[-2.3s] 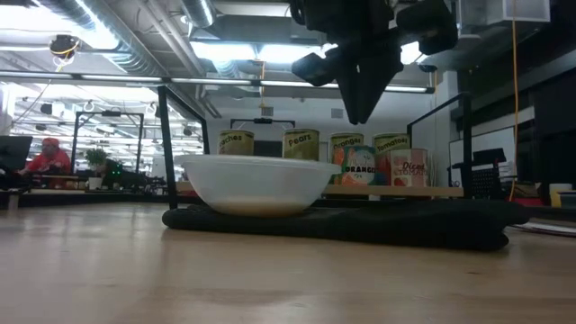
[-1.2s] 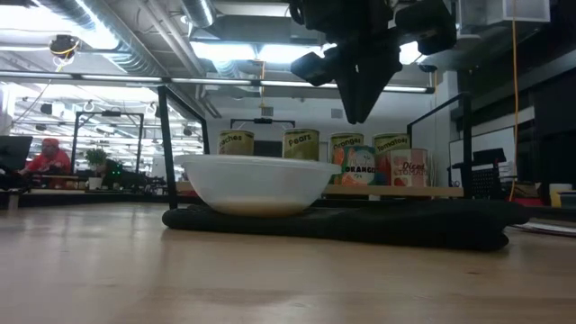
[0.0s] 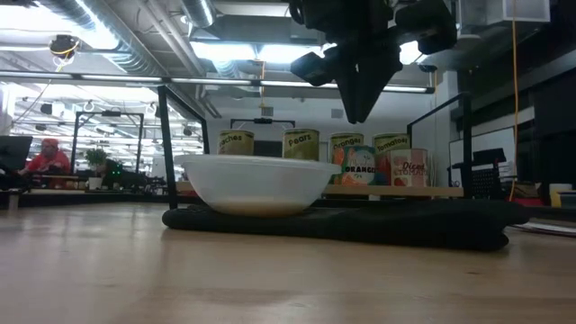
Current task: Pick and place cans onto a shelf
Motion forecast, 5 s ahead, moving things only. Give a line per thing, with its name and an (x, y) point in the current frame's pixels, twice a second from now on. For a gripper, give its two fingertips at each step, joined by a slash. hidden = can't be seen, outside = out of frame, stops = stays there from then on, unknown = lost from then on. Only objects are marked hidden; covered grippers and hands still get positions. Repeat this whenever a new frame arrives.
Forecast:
mixed fruit can: hidden hidden hidden hidden hidden (193, 14) (201, 52) (208, 90) (215, 122) (219, 132) (223, 142)
robot's left gripper: outside outside outside outside outside outside (230, 23)/(230, 23) (231, 58)/(231, 58) (211, 100)/(211, 100) (223, 122)/(223, 122) (222, 125)/(222, 124)
robot's right gripper: (361, 121)/(354, 122) (366, 115)/(358, 117) (366, 116)/(358, 118) (418, 59)/(410, 63) (469, 57)/(461, 61) (472, 60)/(464, 65) (458, 48)/(451, 53) stops

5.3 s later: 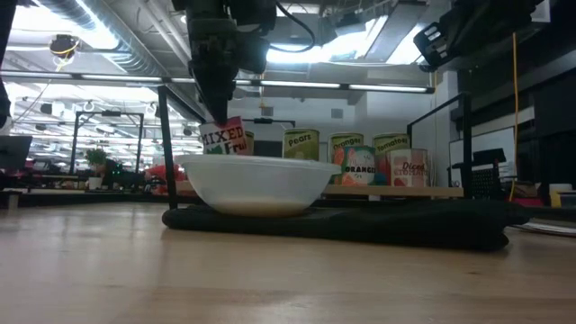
robot's left gripper: (223, 125)/(223, 124) (227, 128)/(227, 126) (229, 127)/(229, 126) (271, 80)/(272, 78) outside outside outside (132, 12)/(128, 9) (139, 38)/(135, 36) (151, 58)/(149, 57) (163, 83)/(162, 82)

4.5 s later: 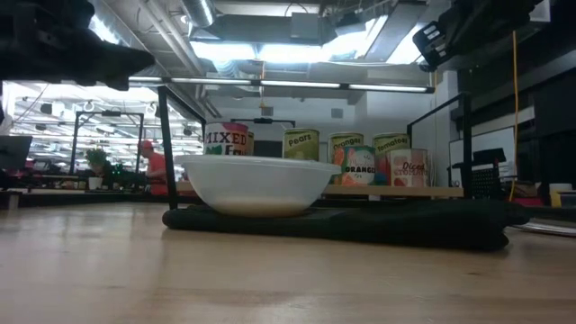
robot's left gripper: (151, 58)/(149, 57) (163, 83)/(162, 82) (164, 89)/(162, 88) (162, 83)/(160, 82) (157, 84)/(155, 83) (156, 94)/(154, 92) stops
robot's right gripper: (456, 47)/(449, 51) (456, 47)/(449, 51) (456, 47)/(449, 51) (448, 38)/(441, 43) outside outside outside outside outside/(506, 0) outside/(506, 2) (480, 33)/(475, 36)

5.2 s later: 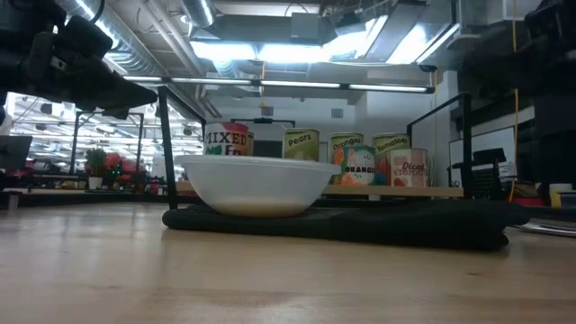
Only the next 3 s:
robot's right gripper: (467, 62)/(463, 64) (465, 71)/(461, 72) (464, 73)/(460, 75) stops

